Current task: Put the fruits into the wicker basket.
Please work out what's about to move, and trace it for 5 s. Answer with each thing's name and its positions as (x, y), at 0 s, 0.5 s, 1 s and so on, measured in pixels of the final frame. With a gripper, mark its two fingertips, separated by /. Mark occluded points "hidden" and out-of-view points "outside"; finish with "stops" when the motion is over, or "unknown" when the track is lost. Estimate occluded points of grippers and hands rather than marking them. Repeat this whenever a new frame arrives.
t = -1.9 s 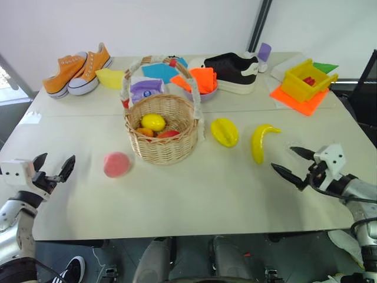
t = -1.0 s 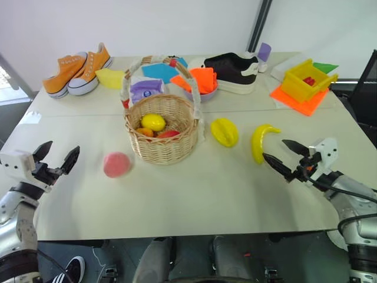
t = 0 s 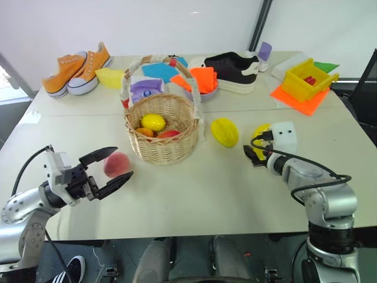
yellow banana: (260, 140) (260, 140) (252, 123) (208, 140) (162, 113) (159, 119) (157, 123) stops
yellow starfruit: (224, 132) (224, 132) (224, 132) (224, 132) (224, 132) (224, 132) (224, 132) (224, 132) (224, 130) (218, 133) (166, 108)
left gripper: (118, 148)/(133, 172) (117, 146)/(134, 169) (103, 141)/(123, 161) (98, 139)/(118, 159) (94, 135)/(116, 154) (97, 135)/(119, 154) (99, 135)/(121, 154) (114, 148)/(131, 171) (118, 150)/(135, 174) (102, 145)/(121, 164) (94, 140)/(115, 156)
right gripper: (244, 146)/(268, 139) (253, 149)/(265, 145) (247, 140)/(262, 133) (212, 160)/(223, 145) (164, 130)/(175, 119) (156, 126)/(173, 108) (208, 146)/(226, 129) (217, 137)/(237, 125) (219, 132)/(235, 123) (216, 139)/(230, 126) (164, 114)/(180, 101)

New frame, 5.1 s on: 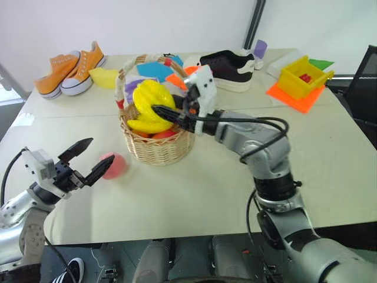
yellow banana: (157, 124) (158, 125) (159, 127) (159, 127) (159, 127) (159, 127) (159, 127) (159, 127) (197, 128) (269, 126) (297, 129)
yellow starfruit: (154, 101) (166, 110) (178, 119) (183, 122) (183, 122) (183, 122) (183, 122) (183, 122) (221, 120) (295, 123) (323, 129)
pink peach: (117, 165) (117, 165) (117, 165) (112, 153) (103, 127) (125, 125) (148, 124) (163, 122) (205, 119) (279, 117) (308, 120)
wicker basket: (163, 121) (163, 121) (163, 121) (163, 121) (163, 121) (163, 121) (163, 121) (163, 121) (202, 118) (278, 116) (307, 119)
yellow lemon: (153, 122) (153, 122) (153, 122) (153, 122) (153, 122) (153, 122) (153, 122) (153, 122) (186, 118) (257, 113) (285, 115)
red mango: (168, 136) (168, 136) (168, 136) (168, 136) (168, 136) (168, 136) (168, 136) (168, 136) (205, 135) (275, 133) (304, 137)
left gripper: (93, 139)/(114, 155) (99, 145)/(120, 159) (105, 152)/(127, 163) (102, 146)/(125, 154) (90, 121)/(116, 129) (88, 127)/(112, 136) (86, 132)/(107, 144) (84, 139)/(104, 153) (104, 137)/(123, 154) (141, 130)/(157, 148) (149, 127)/(164, 144)
right gripper: (151, 107)/(168, 95) (176, 138)/(188, 117) (200, 170)/(207, 139) (210, 177)/(216, 143) (209, 166)/(218, 134) (200, 145)/(213, 122) (190, 124)/(208, 110) (186, 104)/(200, 99) (235, 103)/(241, 100) (318, 109)/(325, 107) (338, 116)/(354, 117)

